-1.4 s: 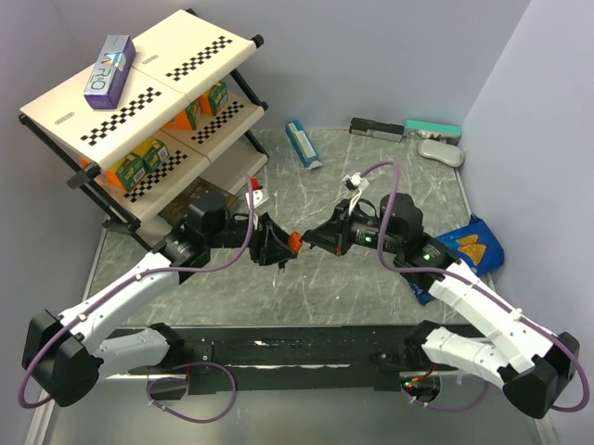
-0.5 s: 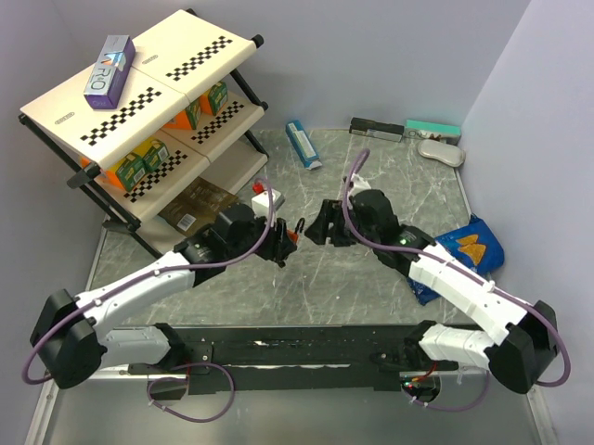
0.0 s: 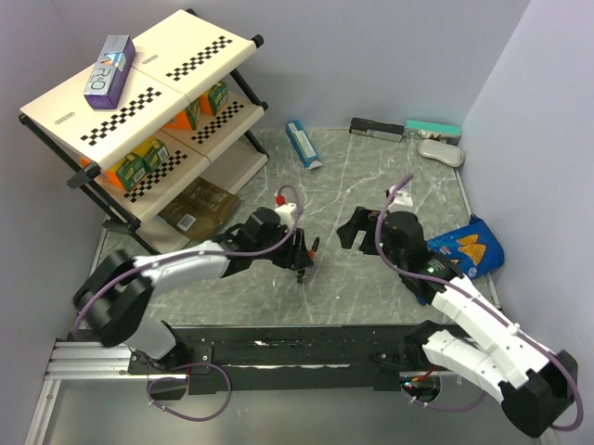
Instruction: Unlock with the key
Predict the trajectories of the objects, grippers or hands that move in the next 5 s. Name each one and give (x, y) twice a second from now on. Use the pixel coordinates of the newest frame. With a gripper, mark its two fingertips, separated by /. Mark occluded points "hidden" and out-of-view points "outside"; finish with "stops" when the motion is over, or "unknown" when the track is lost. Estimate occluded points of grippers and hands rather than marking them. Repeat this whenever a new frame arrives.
orange padlock: (312, 252) hidden hidden hidden hidden hidden hidden hidden (315, 185) stops
black-headed keys: (300, 275) (302, 264) (305, 252) (308, 241) (311, 227) (314, 214) (316, 202) stops
robot's left gripper: (301, 259)/(312, 263) (310, 253)/(323, 257) (304, 244)/(317, 248) (308, 224)/(322, 226) (311, 193)/(324, 191) (305, 191)/(327, 189) (306, 184)/(334, 188) (268, 177)/(294, 184) (223, 204)/(251, 205) (228, 208)/(258, 214) (227, 209)/(257, 215)
robot's right gripper: (339, 230)/(366, 233) (345, 237)/(371, 240) (344, 237)/(370, 241) (345, 236)/(371, 240) (351, 234)/(376, 237) (355, 236)/(381, 240) (362, 242)/(388, 246) (360, 247)/(387, 248) (360, 246)/(380, 249) (360, 251)/(374, 252) (368, 246)/(375, 247)

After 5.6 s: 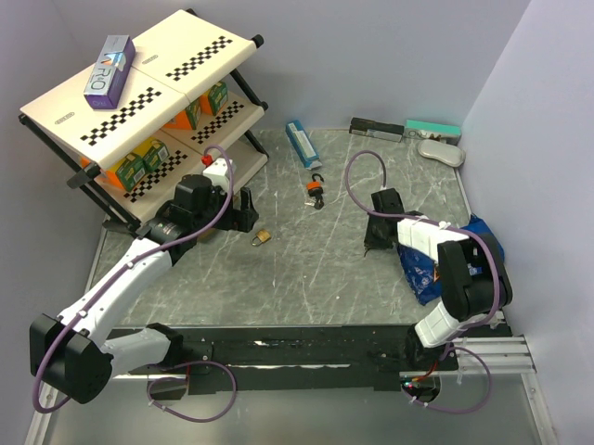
small silver key: (366, 251) (365, 249) (348, 238) (321, 227) (314, 226) (315, 229) (317, 232) hidden hidden hidden hidden
robot's left gripper: (227, 209)/(257, 215) (227, 209)/(257, 215) (237, 211)/(265, 219) (270, 215)/(285, 226) (310, 232)/(313, 245) (323, 237)/(323, 240) (323, 241)/(323, 241) (307, 241)/(308, 242) (301, 254)/(301, 254) stops
robot's right gripper: (368, 246)/(370, 246) (369, 245)/(369, 245) (354, 230)/(354, 230) (316, 222)/(316, 222) (315, 219)/(315, 219) (315, 222)/(315, 222) (317, 225)/(317, 225) (321, 232)/(328, 226) (305, 244)/(310, 243) (299, 245)/(302, 245) (299, 246)/(300, 246)

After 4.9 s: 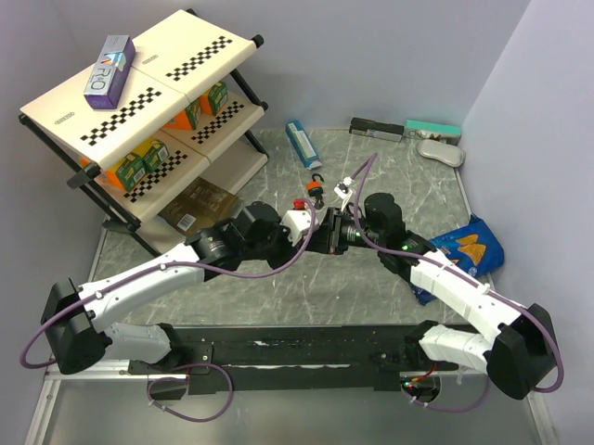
small silver key: hidden hidden hidden (305, 252) (312, 246) (317, 241) (317, 239) (316, 237) hidden hidden hidden
robot's left gripper: (298, 254)/(299, 254) (293, 256)/(293, 257) (284, 241)/(301, 265) (271, 229)/(295, 252) (296, 228)/(309, 238) (308, 236)/(313, 240) (311, 239)/(313, 241) (311, 242)/(311, 242) (301, 256)/(301, 257) (295, 278)/(295, 278) (294, 279)/(294, 279)
robot's right gripper: (299, 246)/(301, 246) (297, 250)/(297, 250) (299, 254)/(299, 254) (310, 250)/(310, 250) (317, 241)/(317, 241) (322, 238)/(322, 238) (322, 236)/(322, 236) (320, 237)/(320, 237) (316, 247)/(324, 237) (303, 272)/(305, 265) (291, 280)/(293, 272)

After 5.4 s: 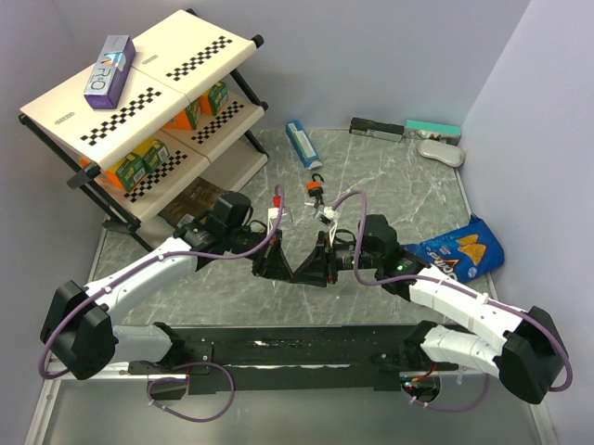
small silver key: hidden hidden hidden (296, 284) (296, 284) (306, 271) (322, 260) (332, 258) stops
robot's left gripper: (294, 279)/(294, 279) (293, 278)/(293, 278) (293, 277)/(293, 277) (293, 279)/(293, 279) (293, 281)/(293, 281) (288, 257)/(294, 275) (258, 257)/(282, 256) (262, 255)/(287, 247) (249, 242)/(276, 236) (257, 234)/(284, 229) (270, 226)/(295, 220)
robot's right gripper: (292, 279)/(293, 275) (296, 278)/(297, 275) (300, 282)/(303, 275) (296, 285)/(297, 281) (296, 284)/(296, 284) (302, 271)/(302, 271) (328, 255)/(328, 255) (333, 259)/(333, 259) stops

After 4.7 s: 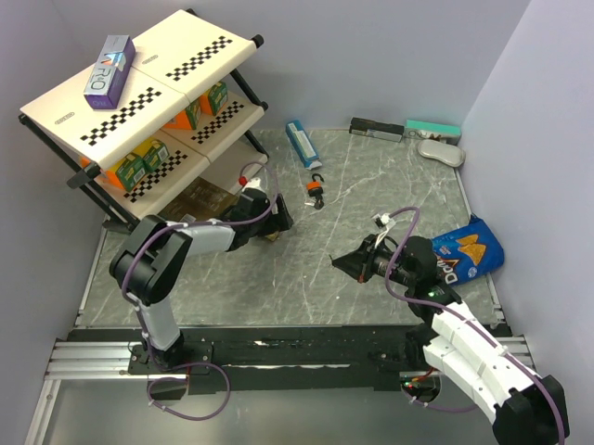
robot's left gripper: (266, 227)/(292, 222) (269, 226)/(295, 221) (272, 235)/(299, 232) (272, 240)/(298, 237) (285, 226)/(311, 222) (306, 243)/(327, 240) (311, 245)/(329, 243) (316, 246)/(328, 245) (323, 245)/(328, 244) (326, 244)/(326, 244) (306, 229)/(307, 229)
robot's right gripper: (333, 261)/(333, 261) (333, 261)/(333, 261) (333, 261)/(333, 261) (333, 261)/(333, 261) (329, 265)/(329, 265) (325, 252)/(325, 252) (330, 251)/(330, 251) (324, 250)/(324, 250) (325, 249)/(325, 249) (325, 249)/(325, 249) (312, 254)/(334, 243)

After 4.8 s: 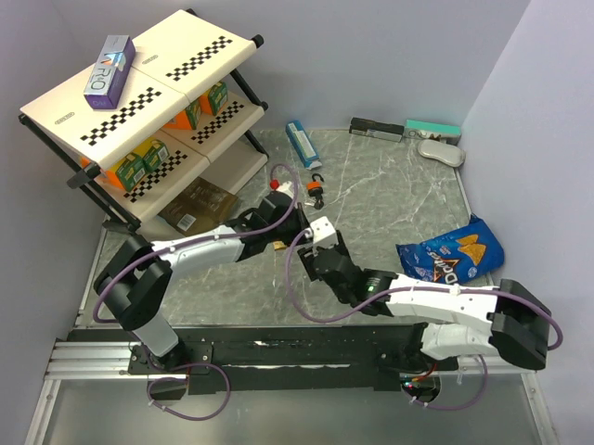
small silver key: hidden hidden (315, 249) (315, 251) (314, 252) (313, 252) (313, 252) (315, 247) (325, 244) (331, 245) (331, 248)
robot's left gripper: (317, 236)/(318, 236) (302, 232)/(302, 232) (313, 242)/(313, 242) (315, 246)/(315, 246) (315, 247)/(315, 247) (315, 248)/(315, 248) (314, 247)/(315, 249) (295, 220)/(310, 232) (270, 232)/(298, 226) (259, 243)/(287, 239) (264, 242)/(287, 241)
robot's right gripper: (309, 256)/(328, 245) (320, 251)/(336, 242) (318, 256)/(322, 250) (316, 254)/(317, 252) (314, 254)/(314, 253) (312, 256)/(312, 256) (311, 255)/(311, 255) (314, 249)/(314, 249) (326, 248)/(326, 248) (332, 249)/(332, 249) (332, 252)/(332, 252)

